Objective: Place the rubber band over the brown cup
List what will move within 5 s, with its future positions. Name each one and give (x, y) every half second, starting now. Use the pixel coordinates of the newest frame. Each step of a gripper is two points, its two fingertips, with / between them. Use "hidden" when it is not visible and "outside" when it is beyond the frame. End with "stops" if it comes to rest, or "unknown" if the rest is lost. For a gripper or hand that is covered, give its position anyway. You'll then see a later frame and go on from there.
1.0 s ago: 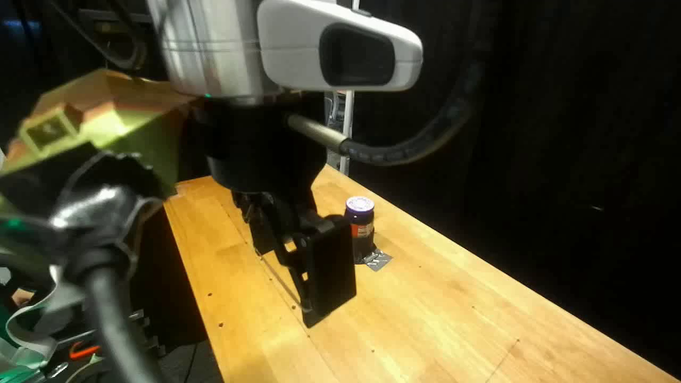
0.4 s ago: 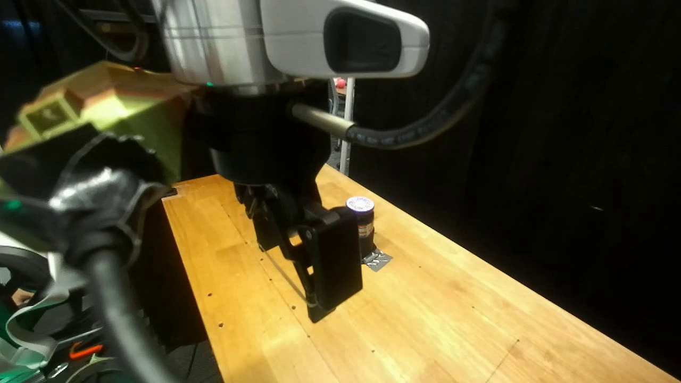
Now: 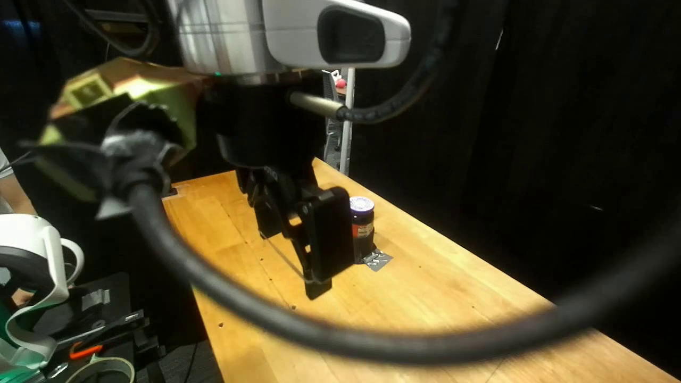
thin rubber band: (292, 256) (307, 222) (321, 188) (339, 189) (356, 193) (368, 202) (366, 209) (353, 216) (348, 221) (352, 228) (356, 233)
gripper: (317, 293)/(272, 239) (306, 217)/(272, 197) (335, 196)/(304, 182) (353, 199)/(325, 185) (370, 201)/(342, 187) (386, 216)/(358, 200) (385, 219)/(357, 203) (367, 232)/(339, 212) (359, 236)/(331, 215) (351, 237)/(336, 228) (346, 229)/(343, 227)

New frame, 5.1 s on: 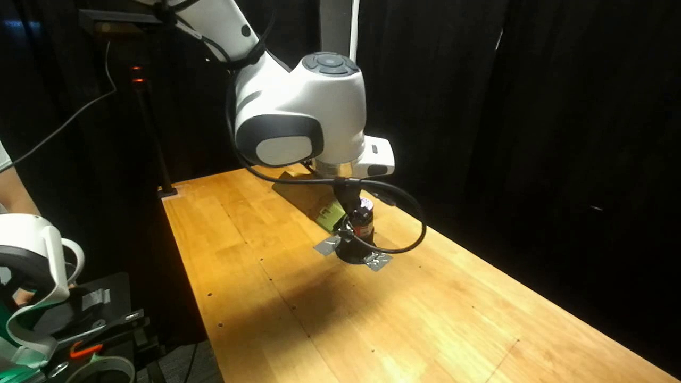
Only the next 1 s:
gripper: (345, 228)/(342, 225) (346, 208)/(344, 206) (357, 204)/(352, 200)

